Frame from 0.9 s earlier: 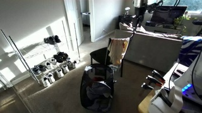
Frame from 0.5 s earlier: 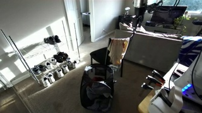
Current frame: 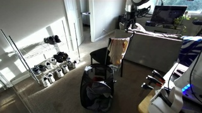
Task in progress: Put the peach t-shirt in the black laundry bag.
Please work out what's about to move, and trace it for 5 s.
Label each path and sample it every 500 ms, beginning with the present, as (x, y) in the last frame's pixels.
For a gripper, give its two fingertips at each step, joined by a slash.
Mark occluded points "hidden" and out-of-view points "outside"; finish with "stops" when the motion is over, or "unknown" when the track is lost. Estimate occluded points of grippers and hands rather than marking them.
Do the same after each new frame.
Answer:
peach t-shirt: (118, 50) (118, 50) (118, 50) (118, 50) (118, 50) (118, 50) (119, 50) (121, 46) (126, 35) (125, 28) (119, 18)
gripper: (132, 29)/(127, 33) (131, 35)/(126, 39) (129, 38)/(123, 41) (128, 41)/(122, 43) (127, 41)/(120, 42) (124, 42)/(121, 42) (122, 42)/(121, 42) (125, 35)/(124, 35) (130, 23)/(129, 24) (130, 13)/(129, 14) (122, 1)/(121, 2)

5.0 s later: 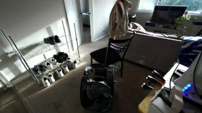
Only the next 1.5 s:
peach t-shirt: (119, 18) (102, 25) (100, 27) (100, 54)
gripper: (122, 1)/(121, 2) (106, 5)/(106, 6) (102, 8)/(101, 8) (102, 9)/(101, 10)

